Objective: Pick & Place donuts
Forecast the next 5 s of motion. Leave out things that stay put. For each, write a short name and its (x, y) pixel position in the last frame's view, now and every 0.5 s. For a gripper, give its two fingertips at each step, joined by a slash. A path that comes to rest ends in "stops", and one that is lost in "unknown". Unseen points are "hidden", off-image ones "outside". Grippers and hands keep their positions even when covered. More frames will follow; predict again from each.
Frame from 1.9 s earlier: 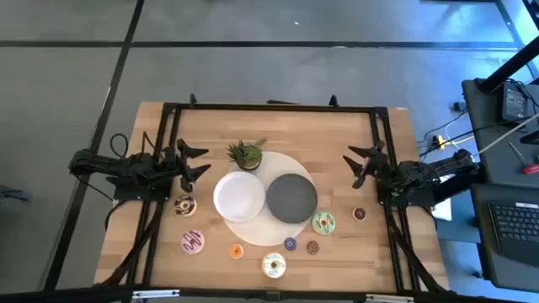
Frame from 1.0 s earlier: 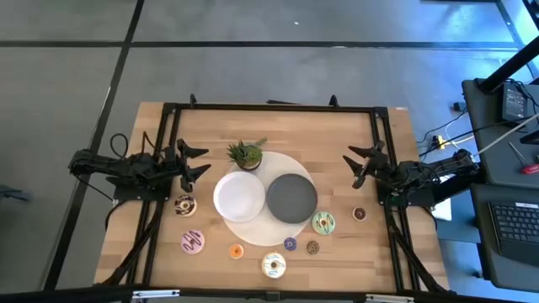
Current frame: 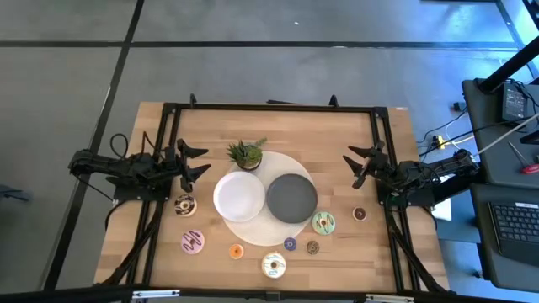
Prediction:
green iced donut: (323, 222) (323, 222) (323, 222) (323, 222) (323, 222) (323, 222) (323, 222) (323, 222) (323, 222) (323, 222) (315, 213)
robot's right gripper: (343, 155)/(348, 147) (343, 155)/(348, 147) (343, 155)/(348, 147) (343, 155)/(348, 147) (343, 156)/(346, 150) (341, 176)/(341, 166) (342, 183)/(340, 169) (331, 193)/(331, 180) (326, 223)/(327, 211) (322, 221)/(323, 211) (325, 218)/(325, 213)

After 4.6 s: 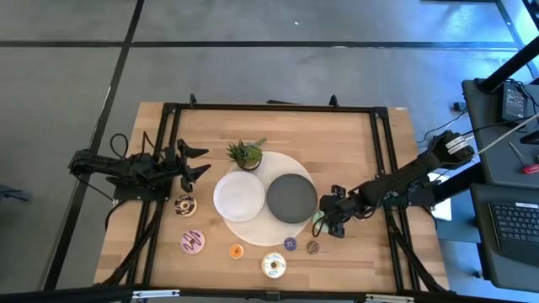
green iced donut: (323, 222) (313, 211) (303, 200) (296, 188) (294, 186) (293, 188) (290, 189) stops
robot's right gripper: (324, 220)/(325, 211) (326, 218)/(326, 214) (314, 197)/(315, 194) (293, 183)/(293, 180) (294, 180)/(294, 177) (293, 185)/(294, 177) (293, 189)/(294, 180) (296, 192)/(296, 183) (298, 195)/(298, 186) (292, 200)/(290, 191) (293, 201)/(291, 192)

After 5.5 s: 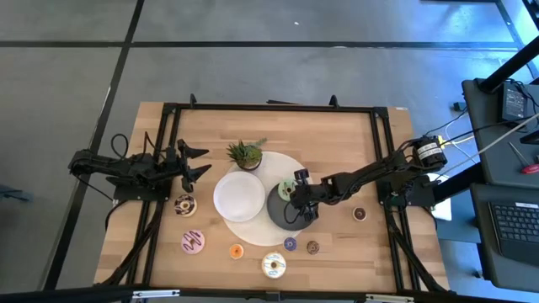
robot's left gripper: (210, 152)/(212, 165) (210, 152)/(212, 165) (210, 152)/(212, 165) (210, 152)/(212, 165) (210, 152)/(212, 165) (210, 152)/(212, 165) (209, 151)/(212, 165) (211, 154)/(212, 167) (215, 156)/(217, 166) (209, 175)/(214, 184) (186, 195)/(193, 201)
robot's right gripper: (292, 197)/(292, 195) (293, 203)/(292, 201) (294, 199)/(294, 197) (294, 199)/(293, 196) (295, 200)/(293, 193) (305, 196)/(304, 188) (296, 170)/(297, 162) (295, 156)/(296, 148) (306, 169)/(307, 162) (307, 176)/(309, 169) (307, 176)/(309, 169)

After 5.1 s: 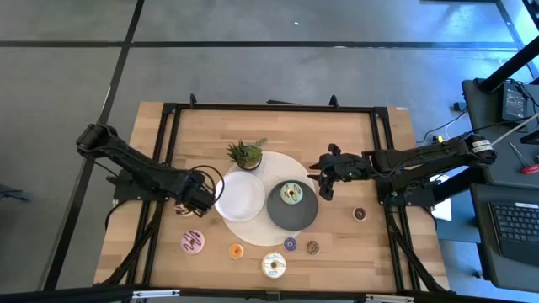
large chocolate sprinkled donut: (185, 205) (185, 205) (185, 205) (185, 205) (185, 205) (185, 205) (185, 205) hidden (227, 183) (257, 179) (269, 177)
robot's left gripper: (184, 196)/(191, 201) (182, 197)/(186, 203) (182, 197)/(184, 204) (183, 194)/(186, 203) (184, 190)/(188, 202) (183, 192)/(185, 203) (184, 197)/(185, 202) (199, 189)/(199, 191) (238, 171)/(239, 173) (260, 169)/(262, 171) (263, 174)/(265, 176)
robot's right gripper: (307, 176)/(309, 169) (307, 175)/(309, 169) (307, 175)/(309, 169) (307, 176)/(309, 169) (307, 176)/(309, 169) (307, 176)/(309, 169) (308, 176)/(310, 169) (308, 176)/(310, 169) (298, 178)/(299, 171) (282, 184)/(284, 177) (280, 188)/(282, 180)

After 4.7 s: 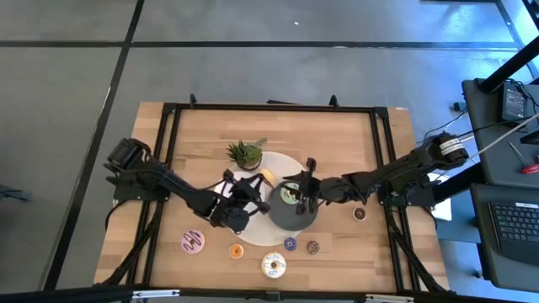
large chocolate sprinkled donut: (269, 178) (270, 176) (270, 176) (270, 176) (272, 177) (272, 177) (273, 178) (285, 189) (292, 207) (295, 217) (295, 217)
robot's left gripper: (263, 173)/(264, 174) (264, 173)/(265, 174) (264, 172)/(265, 173) (264, 172)/(266, 174) (265, 174)/(267, 175) (265, 173)/(267, 175) (265, 174)/(268, 176) (258, 187)/(265, 195) (255, 194)/(262, 203) stops
robot's right gripper: (281, 186)/(282, 180) (280, 191)/(283, 179) (279, 201)/(280, 186) (277, 194)/(280, 179) (277, 188)/(279, 177) (277, 185)/(278, 180) (278, 183)/(278, 182) (287, 184)/(287, 184) (300, 217)/(300, 217) stops

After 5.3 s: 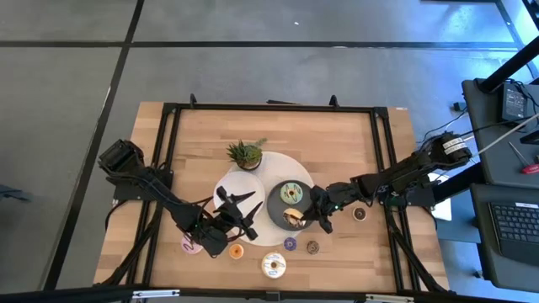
robot's left gripper: (256, 192)/(263, 201) (256, 192)/(263, 201) (256, 192)/(263, 201) (257, 194)/(264, 202) (258, 195)/(264, 204) (258, 194)/(264, 203) (258, 195)/(264, 204) (261, 196)/(266, 205) (267, 209)/(270, 220) (266, 236)/(265, 247) (244, 241)/(245, 251)
robot's right gripper: (301, 218)/(301, 218) (299, 220)/(299, 219) (300, 222)/(300, 217) (305, 218)/(306, 210) (306, 201)/(308, 191) (296, 206)/(297, 196) (299, 208)/(300, 198) (299, 211)/(300, 201) (297, 214)/(298, 204) (301, 211)/(301, 201) (301, 209)/(302, 199)

